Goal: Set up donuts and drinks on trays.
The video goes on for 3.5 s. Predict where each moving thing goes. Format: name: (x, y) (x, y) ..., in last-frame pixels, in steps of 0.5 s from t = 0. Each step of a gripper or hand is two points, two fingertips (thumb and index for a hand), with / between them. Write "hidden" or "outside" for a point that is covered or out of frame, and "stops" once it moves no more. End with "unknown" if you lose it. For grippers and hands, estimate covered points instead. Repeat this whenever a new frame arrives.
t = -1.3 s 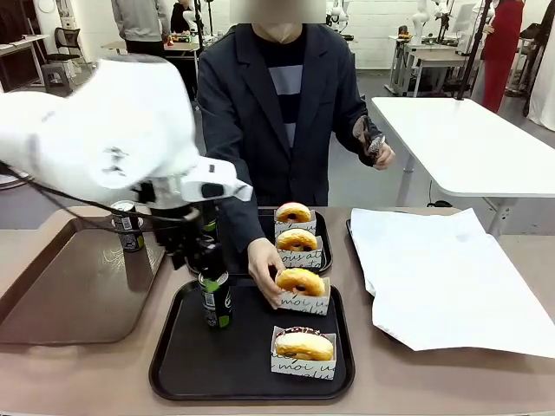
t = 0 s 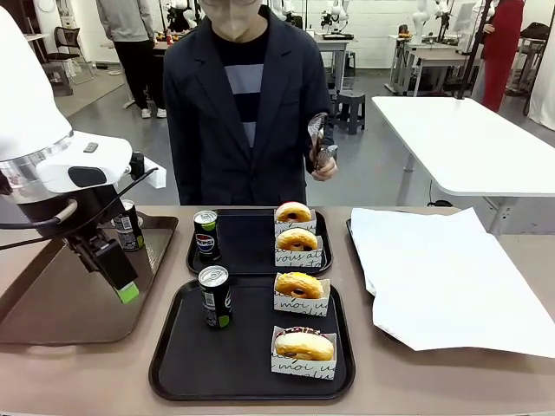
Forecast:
metal tongs: (321, 143) (316, 143) (320, 143) (331, 145) stops
hand on the right: (330, 159)/(317, 171) (326, 159)/(313, 171) (330, 159)/(317, 172) (341, 162)/(327, 173) stops
robot's left gripper: (129, 297)/(100, 269) (124, 288)/(94, 263) (23, 233)/outside outside (4, 232)/outside outside outside outside

